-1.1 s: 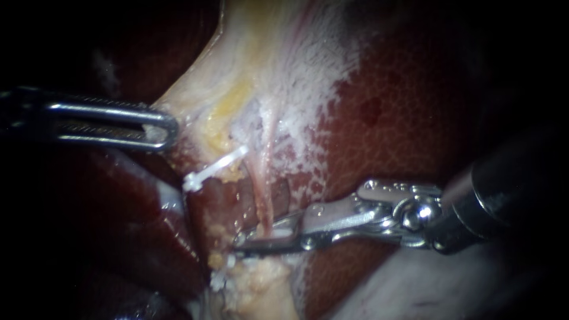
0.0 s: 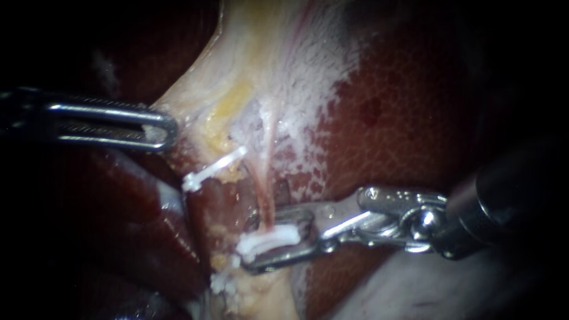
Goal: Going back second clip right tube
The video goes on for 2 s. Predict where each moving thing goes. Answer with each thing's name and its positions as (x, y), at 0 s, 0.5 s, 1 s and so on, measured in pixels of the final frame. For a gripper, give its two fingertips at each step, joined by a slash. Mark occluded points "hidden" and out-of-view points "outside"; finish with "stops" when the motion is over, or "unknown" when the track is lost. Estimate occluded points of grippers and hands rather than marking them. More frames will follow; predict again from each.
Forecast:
left gripper: (177, 132)/(172, 125) (175, 132)/(171, 125) (173, 131)/(169, 124) (176, 129)/(172, 121) (198, 134)/(193, 126)
right gripper: (250, 221)/(244, 266) (279, 209)/(276, 260) (327, 171)/(325, 229) (341, 163)/(339, 226) (346, 163)/(345, 227)

